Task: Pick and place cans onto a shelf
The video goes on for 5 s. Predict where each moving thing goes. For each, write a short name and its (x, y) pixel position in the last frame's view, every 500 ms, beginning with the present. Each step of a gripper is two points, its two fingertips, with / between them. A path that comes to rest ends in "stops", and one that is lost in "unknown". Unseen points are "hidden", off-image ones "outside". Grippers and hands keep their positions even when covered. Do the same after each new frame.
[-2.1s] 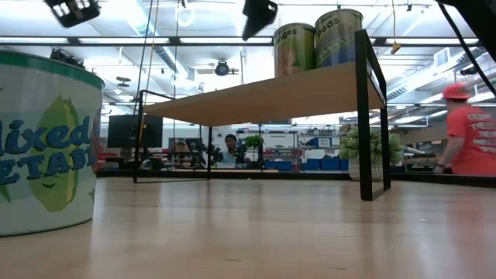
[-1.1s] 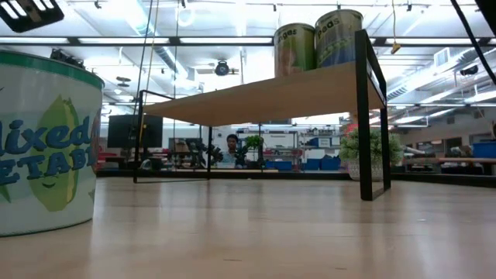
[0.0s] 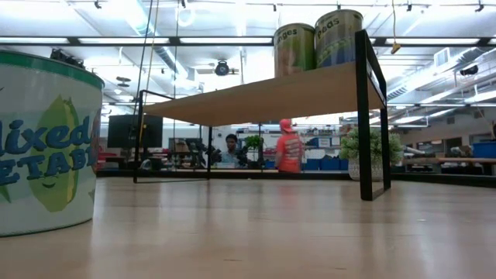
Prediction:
red and white can: hidden hidden hidden hidden hidden hidden hidden hidden (106, 50) (200, 27) (223, 47)
robot's left gripper: outside outside (41, 126)/outside (59, 154)/(1, 143) (65, 142)/(13, 128) (75, 134)/(28, 119) (57, 163)/outside (55, 168)/(9, 167) (121, 58)/(107, 17) (199, 45)/(211, 17) (235, 68)/(247, 53)

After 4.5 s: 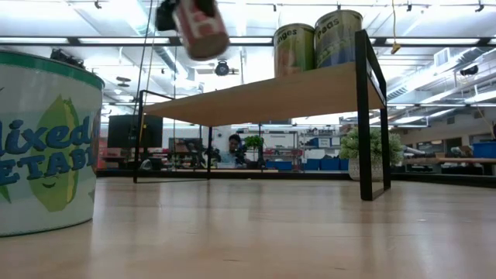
red and white can: (200, 27) (223, 47) (245, 67) (261, 81) (265, 86) (266, 89) (268, 90) (276, 91) stops
robot's left gripper: (199, 45)/(211, 17) (235, 68)/(247, 53) (252, 86)/(252, 80) (262, 83)/(259, 79) (270, 88)/(267, 86) (264, 85)/(259, 85) (252, 85)/(249, 86) (251, 74)/(250, 76) (202, 30)/(192, 8) outside outside

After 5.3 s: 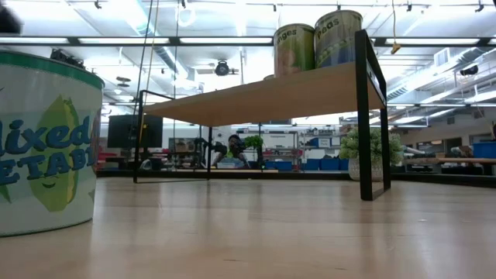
green dotted can: hidden hidden hidden hidden hidden hidden hidden (180, 38) (224, 52) (241, 72) (248, 77)
robot's left gripper: outside outside outside outside outside (2, 179)/outside (75, 112)/(64, 84) (192, 41)/(199, 10) (222, 69)/(234, 52) (242, 81)/(251, 68) (248, 85)/(254, 74)

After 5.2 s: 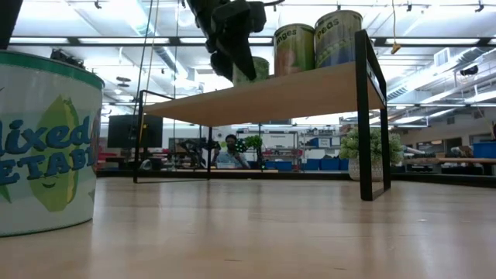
robot's left gripper: (246, 88)/(254, 75) (239, 86)/(244, 73) (237, 83)/(242, 80) (224, 74)/(227, 65) outside outside outside outside outside outside outside

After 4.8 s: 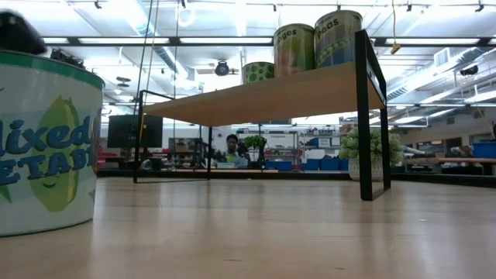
robot's left gripper: outside outside outside (8, 7)/outside (71, 23)/outside (104, 30)/outside (103, 36)/outside (95, 48)/outside (24, 80)/outside outside outside

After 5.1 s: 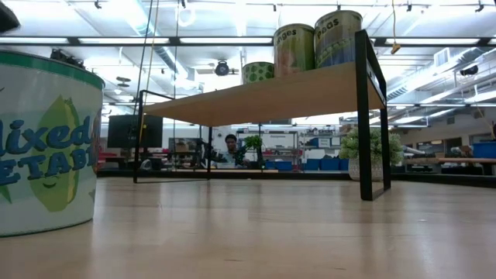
mixed vegetables can: (37, 143) (39, 143) (47, 141) (74, 119) (134, 62) (193, 5) (224, 10) (236, 57) (245, 72) (250, 81) (253, 85)
robot's left gripper: outside (51, 138)/outside (75, 149)/(17, 137) (95, 102)/(56, 77) outside outside (221, 12)/outside (234, 62)/(238, 47) (247, 77)/(247, 67) (248, 86)/(246, 78) (252, 92)/(248, 84)

